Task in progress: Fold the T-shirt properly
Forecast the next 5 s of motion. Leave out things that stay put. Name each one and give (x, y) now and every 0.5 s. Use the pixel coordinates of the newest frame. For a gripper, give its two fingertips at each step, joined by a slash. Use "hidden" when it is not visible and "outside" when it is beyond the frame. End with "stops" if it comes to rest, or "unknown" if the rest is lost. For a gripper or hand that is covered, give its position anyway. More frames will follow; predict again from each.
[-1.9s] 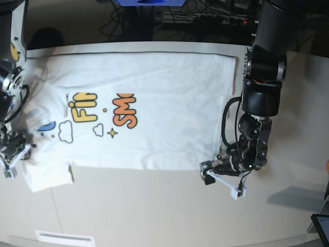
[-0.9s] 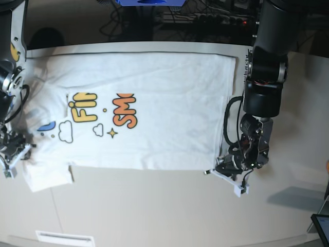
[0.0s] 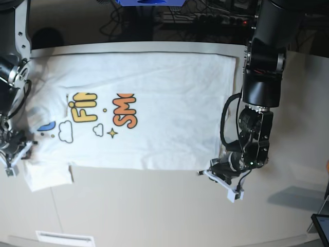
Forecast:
white printed T-shirt: (125, 113) (125, 113) (125, 113) (125, 113) (125, 113) (125, 113) (126, 113) (126, 113) (124, 110) (123, 106) (122, 103)
robot's left gripper: (207, 172)/(207, 172) (216, 167)/(212, 168) (226, 159)/(212, 166) (218, 162)/(204, 170) (206, 161)/(204, 161) (207, 158)/(206, 159) (208, 172)/(208, 172) (210, 166)/(209, 167) (209, 155)/(209, 155) (210, 145)/(209, 145) (212, 140)/(211, 140)
robot's right gripper: (30, 156)/(28, 156) (31, 157)/(29, 157) (31, 154)/(29, 154) (31, 154)/(29, 154) (31, 154)/(29, 154) (31, 154)/(29, 154) (30, 156)/(28, 157) (32, 163)/(30, 163) (27, 157)/(25, 157) (24, 156)/(23, 156) (19, 155)/(17, 155)

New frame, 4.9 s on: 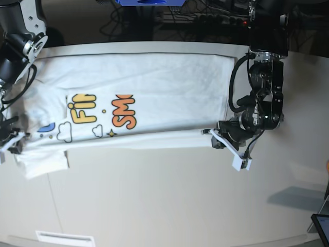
white printed T-shirt: (122, 103) (122, 101) (122, 99) (122, 97) (122, 95) (122, 92) stops
robot's left gripper: (212, 140)/(211, 139) (214, 132)/(213, 132) (216, 131)/(215, 131) (215, 127)/(214, 127) (215, 122)/(214, 122) (213, 111)/(212, 111) (216, 108)/(215, 108) stops
robot's right gripper: (21, 153)/(19, 152) (19, 145)/(17, 145) (19, 139)/(17, 139) (19, 135)/(17, 135) (20, 126)/(19, 126) (21, 123)/(19, 123) (23, 121)/(16, 121) (4, 127)/outside (29, 154)/(13, 158) (38, 156)/(20, 158) (49, 155)/(31, 158)

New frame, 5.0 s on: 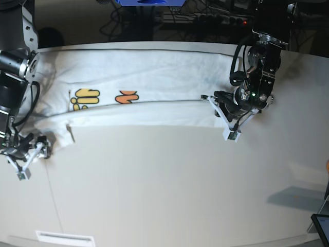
white printed T-shirt: (121, 90) (121, 90) (121, 90) (120, 89) (120, 87) (120, 86) (120, 85) (120, 83) stops
robot's left gripper: (217, 108)/(216, 107) (217, 108)/(216, 107) (217, 108)/(216, 107) (217, 108)/(216, 108) (217, 108)/(216, 107) (215, 108)/(214, 108) (221, 107)/(220, 107) (222, 103)/(221, 102) (221, 91)/(220, 91) (226, 93)/(217, 88) (218, 112)/(204, 107)
robot's right gripper: (49, 155)/(31, 158) (42, 155)/(40, 156) (39, 152)/(37, 153) (24, 150)/(23, 151) (24, 135)/(22, 135) (24, 111)/(22, 112) (23, 96)/(22, 97) (26, 87)/(24, 88) (32, 84)/(31, 84) (40, 76)/(30, 79) (30, 76)/(15, 79)

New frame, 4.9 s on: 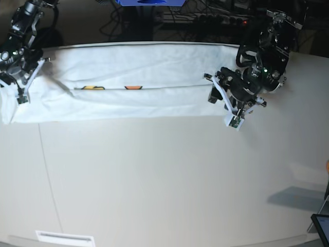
white printed T-shirt: (120, 82) (120, 82) (120, 82) (120, 85) (119, 101) (118, 120) (117, 125) (115, 126) stops
robot's left gripper: (224, 100)/(210, 94) (198, 147)/(198, 147) (196, 111)/(196, 111) (184, 86)/(183, 86) (186, 97)/(185, 97) (184, 117)/(184, 117) (176, 126)/(176, 126) (187, 142)/(187, 142) (235, 137)/(221, 141) (249, 126)/(241, 132) (236, 120)/(228, 127)
robot's right gripper: (35, 76)/(20, 79) (20, 96)/(5, 98) (15, 102)/(8, 104) (29, 90)/(29, 90) (31, 101)/(30, 101) (33, 122)/(33, 122) (27, 130)/(27, 130) (24, 129)/(24, 130) (23, 137)/(16, 138) (25, 136)/(9, 140) (24, 131)/(8, 135)

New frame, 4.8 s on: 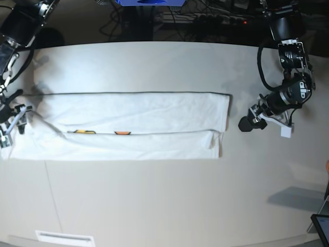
white printed T-shirt: (115, 127) (115, 127) (115, 127) (114, 126) (109, 125) (91, 125) (87, 125) (83, 125) (78, 125) stops
robot's left gripper: (247, 120)/(238, 127) (227, 125)/(218, 131) (211, 129)/(202, 136) (205, 129)/(204, 130) (198, 135)/(197, 135) (147, 131)/(145, 131) (131, 133)/(129, 133) (127, 144)/(126, 144) (100, 142)/(98, 142) (98, 141)/(95, 141) (74, 148)/(68, 139)

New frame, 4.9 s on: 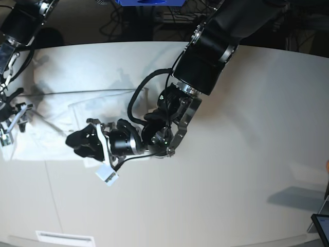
robot's left gripper: (77, 146)/(70, 138) (108, 142)/(108, 141) (114, 135)/(114, 135) (133, 157)/(133, 157) (220, 116)/(220, 116) (228, 111)/(228, 111) (228, 109)/(228, 109) stops
robot's right gripper: (25, 131)/(9, 135) (34, 132)/(19, 136) (12, 146)/outside (44, 121)/(28, 128) (61, 108)/(45, 117) (79, 103)/(64, 113) (79, 105)/(65, 115) (77, 106)/(65, 114) (74, 109)/(73, 110) (64, 111)/(63, 112) (67, 97)/(66, 98)

